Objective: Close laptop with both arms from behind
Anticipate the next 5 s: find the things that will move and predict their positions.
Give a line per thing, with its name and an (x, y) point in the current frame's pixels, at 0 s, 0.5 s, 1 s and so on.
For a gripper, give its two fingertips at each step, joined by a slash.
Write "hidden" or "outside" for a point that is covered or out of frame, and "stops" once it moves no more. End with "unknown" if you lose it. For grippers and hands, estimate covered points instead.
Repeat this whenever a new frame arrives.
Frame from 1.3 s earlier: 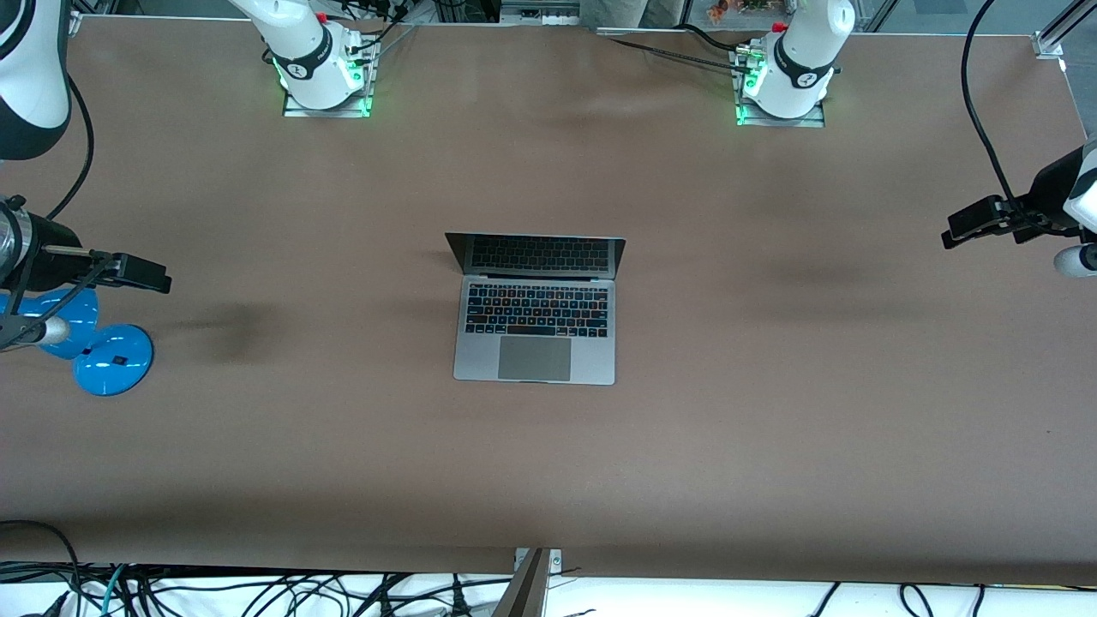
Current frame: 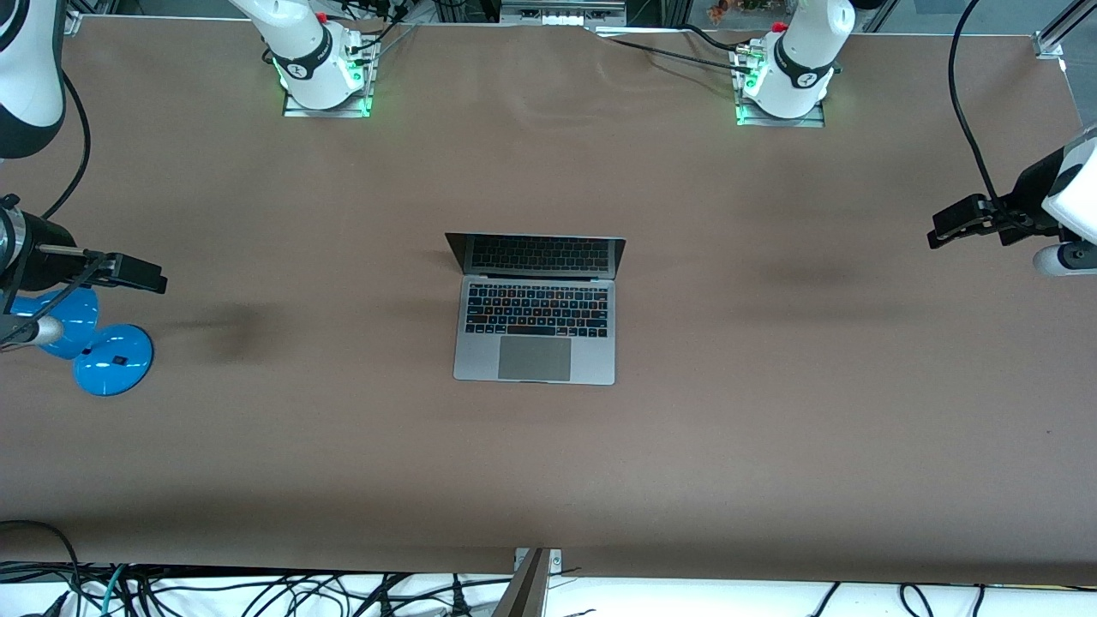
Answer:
robot's left gripper: (933, 241)/(1000, 237) (906, 238)/(973, 236) (856, 225)/(923, 222) (804, 214)/(871, 211) (753, 199)/(820, 195) (686, 194)/(748, 190) (644, 204)/(700, 197) (623, 195)/(653, 189) (619, 200)/(620, 200) (610, 218)/(611, 218) (610, 225)/(611, 225)
robot's right gripper: (94, 281)/(161, 287) (94, 281)/(161, 287) (97, 282)/(164, 287) (191, 282)/(257, 277) (326, 252)/(391, 251) (431, 237)/(491, 240) (484, 225)/(523, 230) (511, 216)/(522, 218) (511, 213)/(514, 213) (516, 220)/(517, 220) (524, 238)/(525, 238)

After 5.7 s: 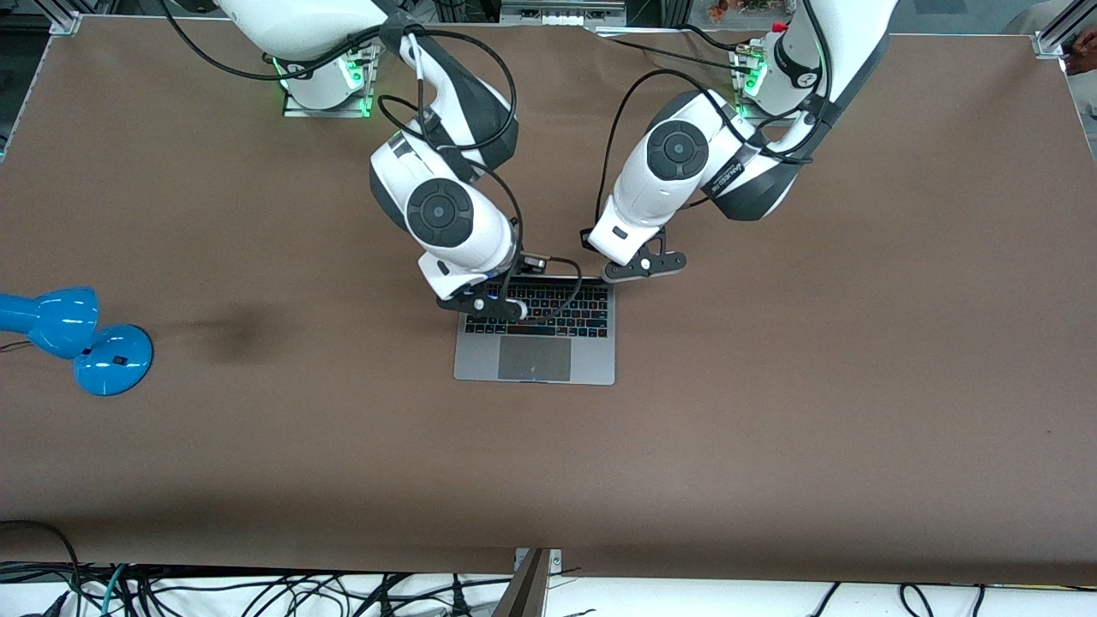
robot's left gripper: (606, 250)/(607, 250) (603, 283)/(603, 283) (604, 300)/(604, 300) (608, 315)/(609, 315) (612, 326)/(612, 326) (608, 332)/(609, 332) (603, 343)/(604, 343) (602, 347)/(602, 347) (602, 349)/(602, 349) (601, 350)/(602, 350) (621, 351)/(632, 348)
robot's right gripper: (516, 269)/(517, 269) (512, 295)/(512, 295) (504, 308)/(505, 308) (502, 322)/(503, 322) (502, 334)/(503, 335) (501, 346)/(501, 346) (501, 353)/(502, 354) (500, 359)/(500, 359) (500, 359)/(500, 359) (499, 359)/(500, 359) (473, 344)/(484, 345)

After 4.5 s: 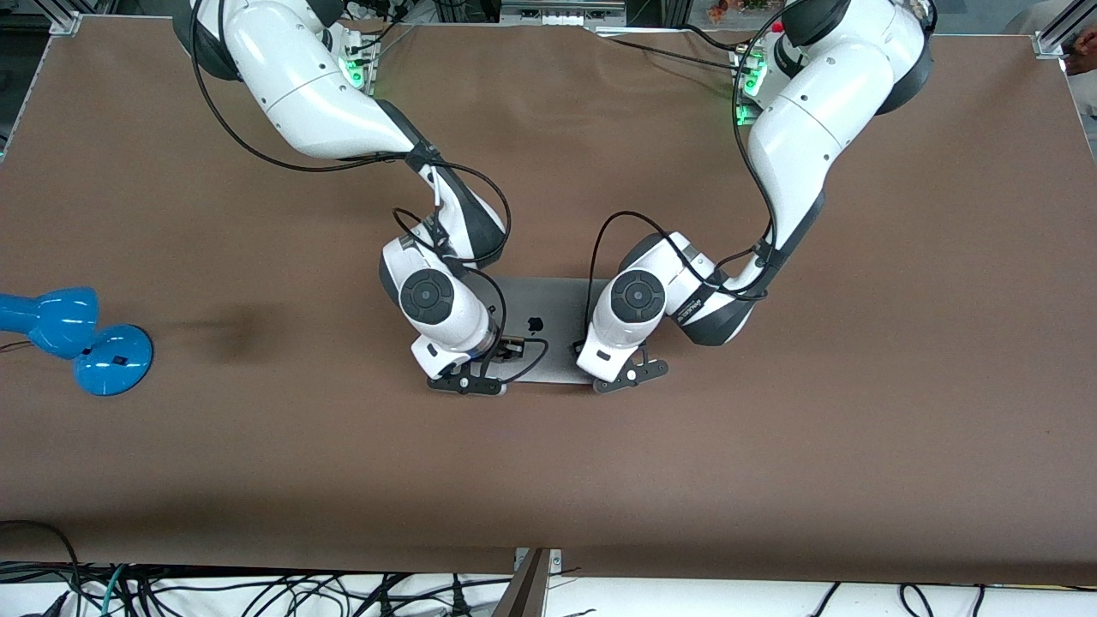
robot's left gripper: (601, 350)/(602, 350) (619, 352)/(627, 349) (631, 331)/(676, 320) (661, 307)/(716, 299) (757, 286)/(816, 281) (850, 241)/(912, 237) (905, 215)/(969, 212) (920, 203)/(986, 202) stops
robot's right gripper: (499, 359)/(499, 359) (479, 346)/(487, 347) (396, 327)/(444, 335) (274, 317)/(333, 327) (159, 320)/(224, 327) (101, 318)/(168, 325) (88, 306)/(156, 309) (101, 294)/(168, 297) (112, 294)/(178, 296) (107, 270)/(176, 270) (115, 275)/(183, 275)

